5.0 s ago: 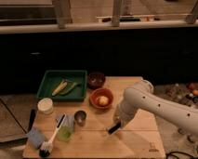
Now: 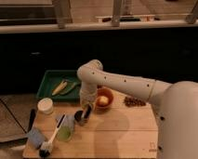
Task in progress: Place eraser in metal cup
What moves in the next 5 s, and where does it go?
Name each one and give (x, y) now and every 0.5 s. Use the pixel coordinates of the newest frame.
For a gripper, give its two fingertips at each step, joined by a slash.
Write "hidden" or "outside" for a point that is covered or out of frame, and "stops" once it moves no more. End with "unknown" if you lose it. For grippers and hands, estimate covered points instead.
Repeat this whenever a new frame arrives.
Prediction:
black and white eraser: (87, 112) (84, 112) (81, 112) (80, 113) (79, 113) (78, 114) stops
robot's right gripper: (87, 110)/(86, 110) (84, 109)/(82, 109) (81, 110)/(79, 110) (78, 111)/(77, 111) (78, 112)/(77, 111) (83, 113)/(72, 112) (88, 113)/(66, 111) (88, 114)/(65, 111) (88, 114)/(65, 111) (89, 111)/(67, 109) (90, 110)/(68, 107)

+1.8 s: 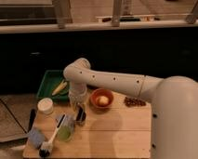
robot's right gripper: (78, 111)/(77, 111) (80, 112)/(75, 112) (87, 113)/(68, 111) (88, 114)/(66, 111) (88, 114)/(65, 111) (89, 113)/(66, 110) (90, 110)/(68, 107) stops

